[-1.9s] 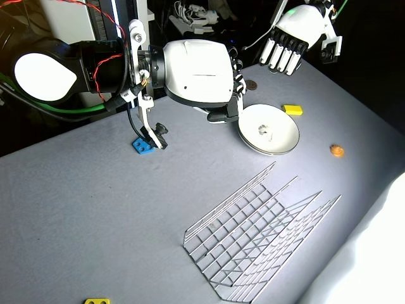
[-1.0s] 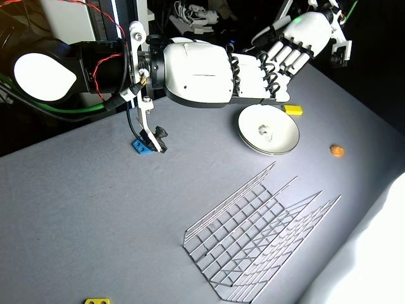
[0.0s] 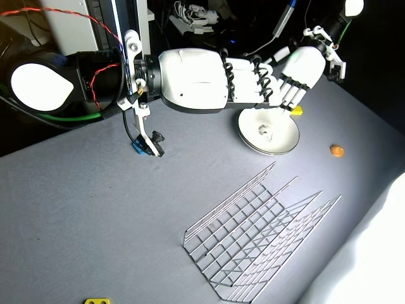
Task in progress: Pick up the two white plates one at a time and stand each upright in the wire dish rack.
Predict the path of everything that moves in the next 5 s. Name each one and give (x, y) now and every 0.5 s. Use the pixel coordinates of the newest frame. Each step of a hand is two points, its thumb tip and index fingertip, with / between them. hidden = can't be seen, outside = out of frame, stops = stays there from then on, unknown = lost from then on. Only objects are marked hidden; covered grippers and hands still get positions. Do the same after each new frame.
white plate: (268, 129) (268, 129) (268, 129) (268, 129) (267, 129) (263, 130) (260, 132) stops
left robot hand: (216, 80)/(275, 81) (210, 98)/(266, 92) (205, 115)/(263, 97) (204, 122)/(262, 100) (210, 127)/(267, 108) (217, 130)/(272, 112) (225, 133)/(273, 117) (235, 140)/(274, 123) (241, 137)/(276, 123) (244, 133)/(271, 121) (247, 130)/(265, 119)
right robot hand: (258, 67)/(267, 106) (262, 77)/(268, 115) (265, 81)/(270, 119) (265, 82)/(270, 120) (258, 86)/(266, 122) (251, 90)/(258, 127) (248, 92)/(252, 130) (247, 93)/(253, 131) (247, 93)/(256, 129) (250, 88)/(262, 123) (253, 84)/(268, 117)

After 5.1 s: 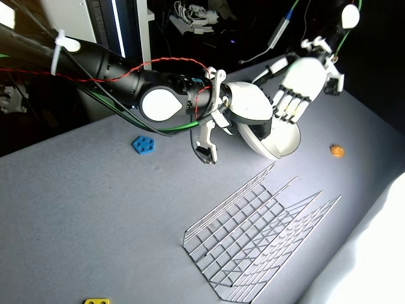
white plate: (258, 130) (258, 121) (266, 113) (273, 108) (282, 106) (296, 113) (286, 167) (287, 170) (276, 186) (274, 189) (270, 206)
left robot hand: (247, 129)/(264, 119) (251, 114)/(270, 108) (258, 102)/(278, 96) (264, 95)/(285, 89) (272, 90)/(294, 83) (285, 95)/(311, 91) (285, 143)/(314, 148) (282, 147)/(308, 156) (275, 165)/(297, 179) (272, 167)/(294, 181) (270, 180)/(291, 196)
right robot hand: (253, 83)/(269, 116) (261, 57)/(276, 101) (281, 47)/(290, 99) (286, 46)/(293, 99) (286, 47)/(294, 100) (285, 49)/(294, 102) (276, 65)/(292, 103) (266, 72)/(277, 112) (266, 82)/(278, 122) (270, 88)/(283, 127) (270, 89)/(283, 128)

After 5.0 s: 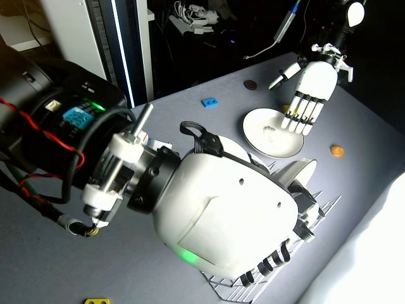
white plate: (270, 206) (267, 220) (264, 232) (258, 238) (260, 238) (262, 239) (256, 238) stops
white plate: (273, 133) (273, 133) (273, 133) (273, 133) (273, 133) (273, 133) (273, 133) (273, 133) (278, 133) (282, 134) (284, 133)
left robot hand: (270, 180)/(291, 196) (269, 196)/(287, 214) (266, 210)/(282, 228) (259, 218)/(275, 235) (261, 219)/(277, 236) (268, 217)/(280, 238) (270, 205)/(285, 236) (285, 201)/(312, 238) (283, 164)/(325, 181) (282, 127)/(339, 124) (278, 116)/(335, 105)

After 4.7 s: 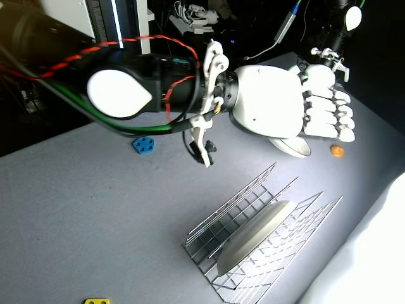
white plate: (284, 134) (284, 133) (284, 133) (283, 133) (283, 133) (282, 132) (279, 130) (272, 126) (266, 121) (268, 118) (273, 115)
left robot hand: (282, 112)/(344, 101) (276, 119)/(330, 108) (269, 125)/(315, 114) (265, 130)/(302, 119) (267, 133)/(293, 123) (270, 134)/(288, 126) (268, 127)/(285, 120) (262, 119)/(281, 114) (257, 111)/(278, 108) (260, 104)/(282, 103) (266, 98)/(287, 98)
right robot hand: (272, 89)/(288, 130) (271, 89)/(287, 130) (270, 90)/(286, 130) (270, 91)/(286, 130) (270, 92)/(285, 130) (269, 92)/(286, 130) (271, 89)/(288, 128) (277, 80)/(292, 123) (284, 72)/(296, 119) stops

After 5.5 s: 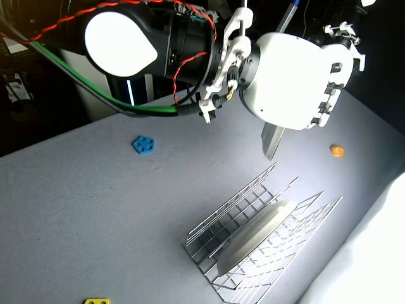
white plate: (278, 118) (278, 132) (280, 151) (282, 154) (284, 157) (284, 163) (282, 171) (278, 177) (275, 183) (271, 188) (269, 191)
left robot hand: (271, 100)/(294, 101) (273, 114)/(296, 116) (276, 131)/(299, 135) (279, 135)/(302, 139) (282, 138)/(305, 143) (283, 145)/(306, 152) (281, 154)/(304, 163) (279, 160)/(301, 170) (276, 165)/(297, 176) (270, 170)/(291, 180) (267, 173)/(288, 183)
right robot hand: (282, 73)/(296, 119) (281, 74)/(296, 119) (280, 76)/(296, 120) (279, 77)/(296, 120) (279, 78)/(297, 120) stops

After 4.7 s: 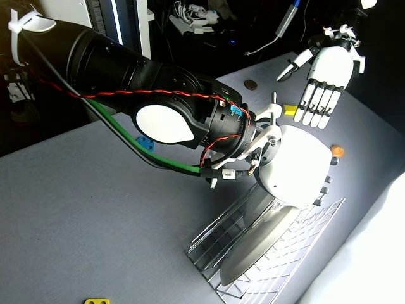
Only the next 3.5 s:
white plate: (269, 191) (269, 192) (276, 185) stops
left robot hand: (268, 172)/(289, 182) (267, 174)/(287, 184) (269, 170)/(297, 181) (267, 168)/(303, 182) (270, 166)/(315, 185) (280, 156)/(338, 176) (301, 134)/(377, 149) (313, 120)/(401, 134)

